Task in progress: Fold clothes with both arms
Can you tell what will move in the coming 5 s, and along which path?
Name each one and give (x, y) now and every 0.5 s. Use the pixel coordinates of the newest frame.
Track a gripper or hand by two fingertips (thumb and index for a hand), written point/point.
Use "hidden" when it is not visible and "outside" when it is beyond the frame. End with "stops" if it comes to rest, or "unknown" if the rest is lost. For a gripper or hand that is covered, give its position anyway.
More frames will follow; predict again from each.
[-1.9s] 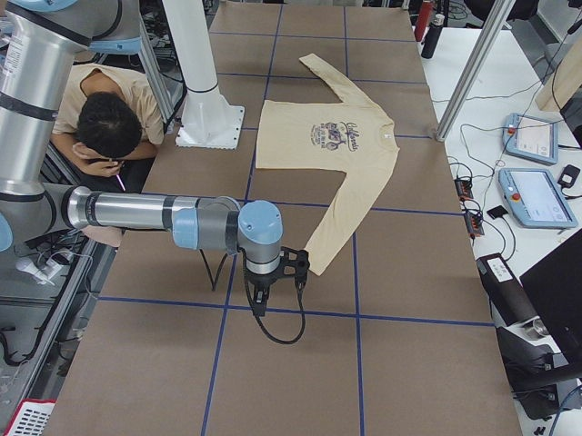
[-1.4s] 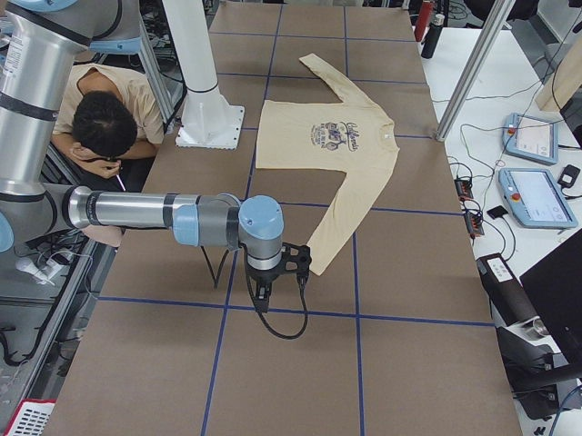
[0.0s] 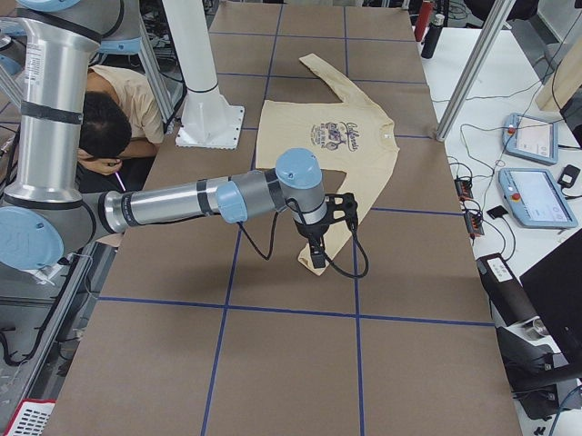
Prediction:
cream long-sleeve printed shirt: (332, 150) (332, 150) (332, 150) (332, 150) (332, 150) (332, 150) (332, 150) (332, 150) (332, 148) (331, 144) (331, 138)
robot's right gripper: (318, 235)/(322, 265) (327, 240)/(327, 268) (326, 247)/(324, 272) (321, 253)/(320, 273) (317, 260)/(316, 277) (317, 261)/(316, 277) (320, 261)/(319, 276) (322, 263)/(322, 272) (324, 257)/(324, 257) (344, 193)/(344, 193) (357, 129)/(357, 129)

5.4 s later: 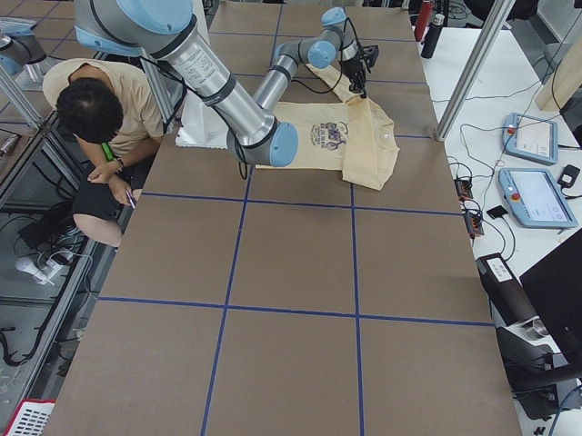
hand on the left: (130, 193)/(128, 203) (128, 196)/(126, 208) (127, 199)/(124, 212) (125, 202)/(122, 215) outside outside outside outside (121, 177)/(118, 188) stops
robot's left gripper: outside outside outside outside (345, 2)/(333, 10) (330, 24)/(320, 33) (315, 42)/(307, 51) (307, 50)/(300, 59) (305, 54)/(298, 61) stops
robot's right gripper: (364, 98)/(364, 98) (368, 76)/(367, 77) (371, 57)/(365, 66) (380, 61)/(371, 74) (377, 92)/(371, 107) (353, 140)/(353, 159) (329, 191)/(330, 215) (317, 208)/(319, 234) stops

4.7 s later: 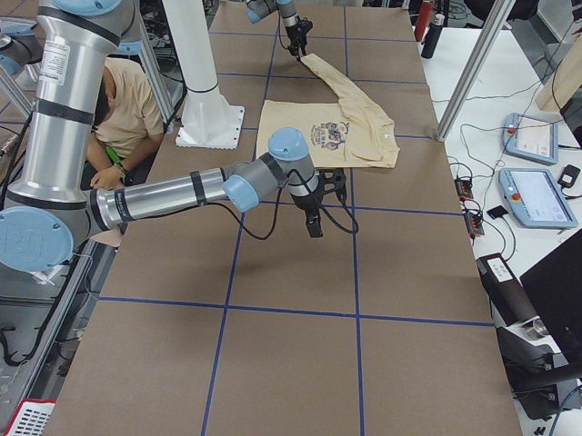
robot's left gripper: (304, 56)/(299, 62) (304, 58)/(300, 62) (304, 57)/(300, 62) (303, 59)/(301, 61) (302, 60)/(302, 60) (309, 58)/(309, 58) (318, 56)/(311, 61) (317, 51)/(309, 59) (314, 52)/(306, 59) (314, 54)/(306, 60) (311, 57)/(303, 63)

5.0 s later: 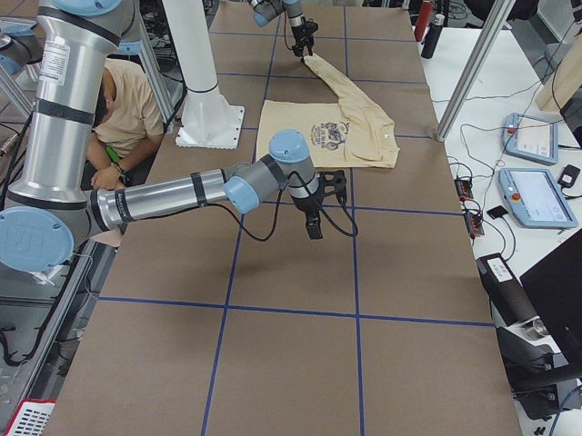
green-handled reacher stick: (119, 178) (119, 178) (119, 178) (119, 178) (119, 178) (119, 178) (119, 179) hidden hidden (100, 215) (105, 210)
hand on the left: (121, 177)/(118, 188) (121, 177)/(118, 188) (121, 177)/(118, 188) (121, 177)/(118, 188) (120, 177)/(118, 188) (120, 177)/(117, 188) (118, 175)/(115, 186) (116, 170)/(112, 181) (114, 165)/(109, 176) outside outside
hand on the right: (97, 176)/(93, 186) (97, 176)/(93, 186) (97, 176)/(93, 186) (97, 176)/(93, 186) (97, 177)/(93, 187) (98, 179)/(93, 189) (100, 180)/(95, 190) (101, 179)/(97, 190) (103, 179)/(98, 190) (108, 181)/(106, 191) (108, 181)/(105, 191)
robot's left gripper: (311, 57)/(303, 63) (309, 58)/(302, 64) (308, 60)/(304, 64) (308, 61)/(304, 64) (306, 62)/(306, 62) (308, 61)/(308, 61) (331, 65)/(331, 65) (348, 66)/(348, 66) (363, 88)/(363, 88) (356, 128)/(356, 130) (354, 132)/(352, 141)

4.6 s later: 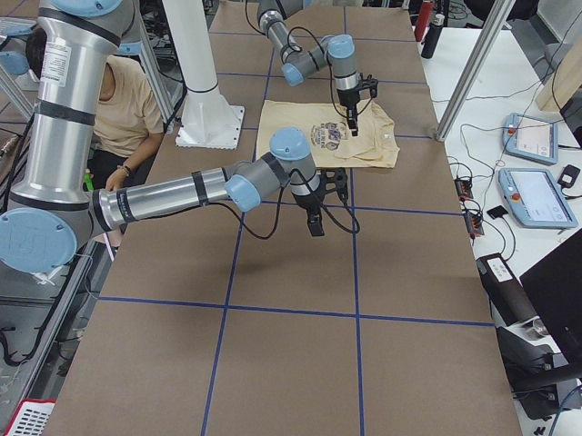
green-handled reacher stick: (100, 215) (107, 209) (113, 203) (112, 202) (111, 201) (111, 200) (110, 201) (110, 202) (110, 204) stops
robot's left gripper: (355, 133)/(355, 135) (354, 129)/(350, 140) (342, 109)/(333, 119) (321, 88)/(311, 95) (295, 92)/(288, 100) (275, 98)/(271, 106) (272, 100)/(269, 106) (269, 103)/(268, 106) (266, 98)/(266, 98) (263, 92)/(263, 92) (263, 94)/(263, 95)
robot's right gripper: (319, 208)/(321, 234) (323, 204)/(324, 230) (322, 182)/(318, 207) (303, 159)/(297, 181) (280, 151)/(273, 171) (270, 152)/(262, 170) (269, 152)/(262, 170) (270, 152)/(262, 170) (269, 152)/(261, 171) (269, 156)/(262, 171) (264, 157)/(260, 169)

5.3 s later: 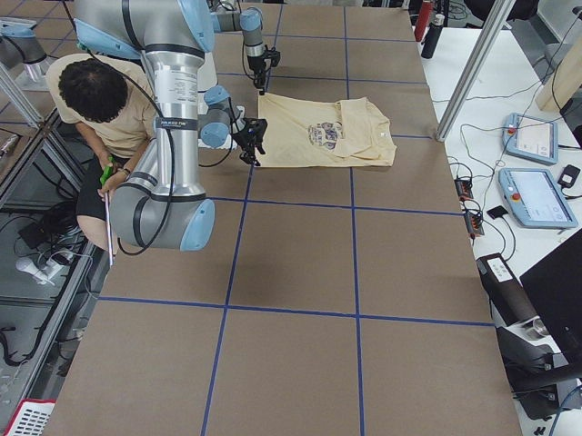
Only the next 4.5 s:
cream long-sleeve printed shirt: (324, 133) (324, 133) (324, 133) (323, 132) (323, 130) (322, 129) (311, 126) (298, 123) (306, 127) (314, 131)
green-handled reacher stick: (108, 208) (106, 203) (104, 198) stops
hand on the left: (112, 162)/(106, 170) (108, 158)/(102, 167) (104, 154)/(97, 163) (102, 153)/(95, 162) stops
hand on the right: (102, 188)/(103, 198) (103, 187)/(104, 198) (103, 187)/(106, 199) (103, 186)/(106, 199) (103, 187)/(105, 199) (102, 187)/(104, 200) (102, 186)/(104, 199) (102, 184)/(104, 197) (100, 180)/(99, 190) (99, 175)/(94, 184)
robot's left gripper: (263, 95)/(262, 95) (262, 95)/(262, 95) (262, 94)/(262, 95) (263, 94)/(262, 94) (262, 94)/(262, 94) (262, 92)/(262, 92) (252, 75)/(252, 76) (248, 65)/(248, 65) (286, 83)/(286, 83) (318, 73)/(318, 74)
robot's right gripper: (263, 155)/(259, 166) (262, 158)/(258, 167) (260, 161)/(256, 169) (259, 163)/(256, 171) (258, 165)/(257, 166) (261, 157)/(260, 157) (244, 119)/(244, 119) (238, 108)/(237, 108) (276, 119)/(276, 119) (311, 118)/(311, 118)

